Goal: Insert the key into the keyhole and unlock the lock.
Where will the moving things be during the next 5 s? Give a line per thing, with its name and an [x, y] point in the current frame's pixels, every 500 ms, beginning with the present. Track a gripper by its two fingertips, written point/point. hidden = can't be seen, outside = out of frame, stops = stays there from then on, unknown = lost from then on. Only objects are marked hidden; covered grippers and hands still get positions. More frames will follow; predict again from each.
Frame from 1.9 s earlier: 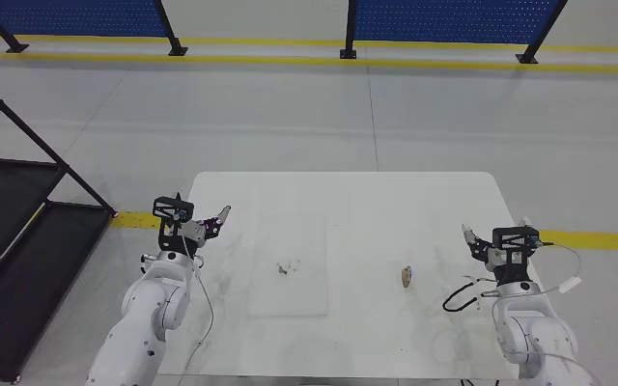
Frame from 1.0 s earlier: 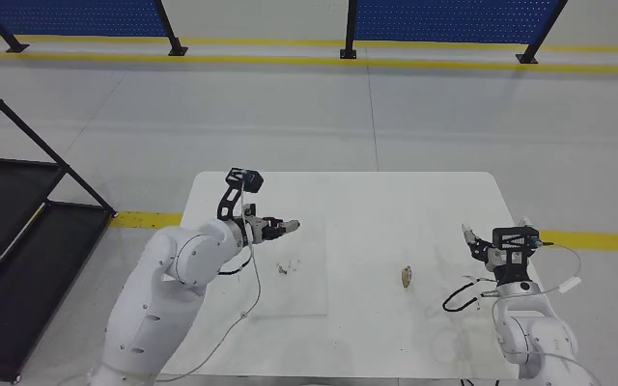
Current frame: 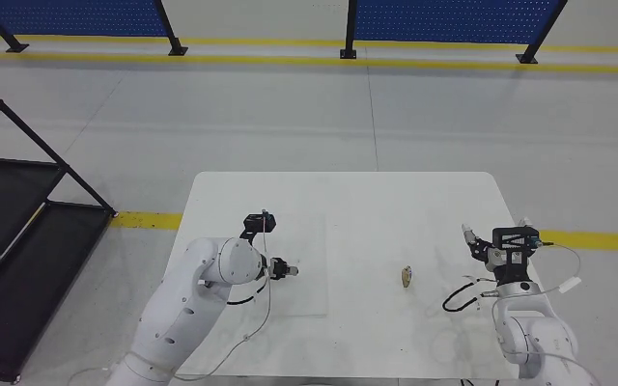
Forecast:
robot's left gripper: [256, 268]/[300, 271] [271, 271]/[289, 272] [283, 272]/[283, 272] [293, 260]/[293, 260] [262, 255]/[262, 255] stops
robot's right gripper: [460, 226]/[526, 223] [460, 226]/[526, 223] [460, 226]/[526, 223] [460, 226]/[526, 223] [460, 226]/[526, 223] [460, 226]/[526, 223] [410, 247]/[469, 231] [388, 266]/[442, 249] [385, 265]/[439, 249] [382, 273]/[432, 255] [380, 285]/[429, 268]

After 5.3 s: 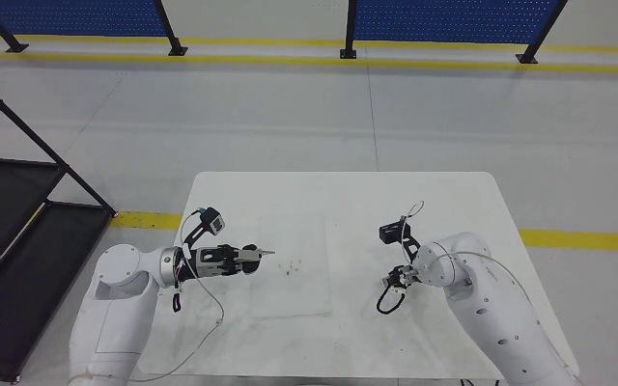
small silver key: [265, 253] [265, 253] [265, 253] [265, 253] [265, 253] [265, 253] [277, 256] [304, 266] [319, 274] [324, 274] [331, 268]
brass padlock: [407, 276] [406, 276] [406, 277] [404, 276] [399, 272] [393, 267] [387, 263] [380, 262] [373, 263] [369, 265] [364, 269]
robot's left gripper: [262, 255]/[262, 255] [262, 255]/[262, 255] [262, 255]/[262, 255] [262, 255]/[262, 255] [262, 255]/[262, 255] [262, 255]/[262, 255] [274, 258]/[274, 258] [302, 270]/[302, 270] [317, 279]/[317, 279] [325, 279]/[325, 279] [329, 272]/[329, 272]
robot's right gripper: [379, 286]/[428, 269] [381, 282]/[432, 274] [391, 281]/[417, 277] [393, 282]/[408, 278] [398, 270]/[399, 270] [388, 272]/[389, 272] [378, 263]/[378, 263] [373, 259]/[373, 259] [364, 262]/[364, 262] [360, 264]/[360, 264] [358, 269]/[357, 269]

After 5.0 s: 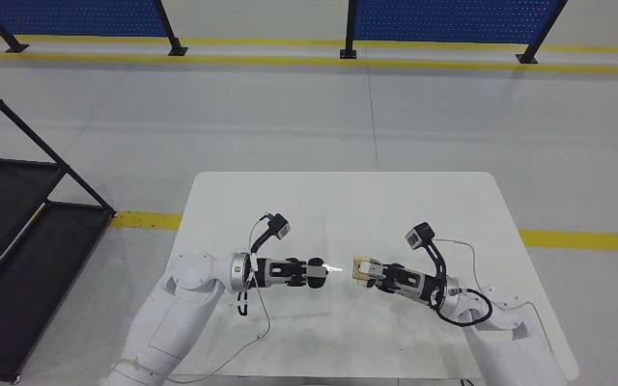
small silver key: [331, 268] [335, 271] [337, 273] [339, 273] [331, 272] [315, 263] [310, 254] [314, 247] [319, 246] [318, 266] [314, 276]
robot's left gripper: [329, 272]/[329, 272] [332, 275]/[332, 275] [334, 276]/[334, 276] [335, 277]/[335, 276] [322, 274]/[322, 274] [314, 266]/[314, 266] [308, 256]/[308, 257] [312, 241]/[312, 242] [318, 245]/[318, 245] [311, 266]/[311, 266] [310, 273]/[310, 274]

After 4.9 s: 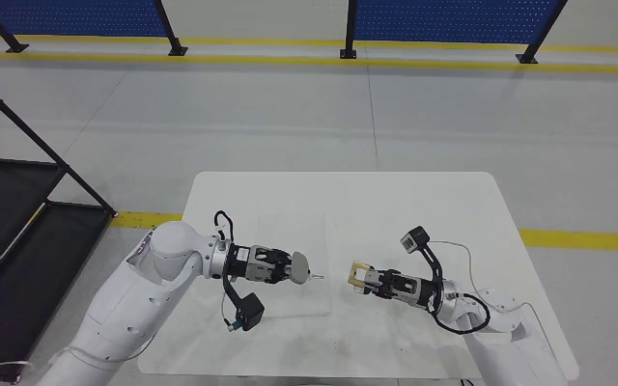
small silver key: [314, 276] [314, 275] [314, 273] [321, 275] [327, 283] [329, 283] [331, 284] [334, 286] stops
brass padlock: [360, 276] [360, 276] [360, 276] [357, 280] [354, 286] stops
robot's left gripper: [310, 273]/[310, 274] [311, 272]/[311, 272] [312, 270]/[312, 270] [317, 273]/[317, 273] [324, 280]/[324, 280] [326, 280]/[326, 280] [327, 281]/[327, 281] [329, 283]/[329, 283] [332, 284]/[332, 284] [335, 285]/[334, 285] [316, 260]/[317, 280]
robot's right gripper: [354, 276]/[353, 276] [354, 276]/[353, 276] [354, 276]/[353, 276] [351, 280]/[351, 281] [348, 287]/[348, 287] [344, 289]/[344, 289] [344, 288]/[344, 288] [342, 289]/[342, 290] [340, 291]/[340, 291] [339, 291]/[339, 291] [342, 287]/[342, 287]

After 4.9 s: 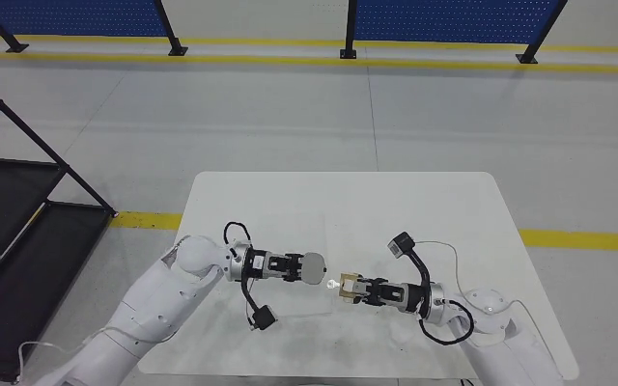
robot's left gripper: [324, 270]/[321, 276] [293, 236]/[312, 280] [301, 218]/[307, 287] [296, 225]/[302, 284] [296, 225]/[302, 284] [296, 225]/[302, 284] [298, 235]/[305, 284] [313, 246]/[313, 272] [317, 269]/[312, 283] [325, 279]/[319, 292] [329, 279]/[326, 290]

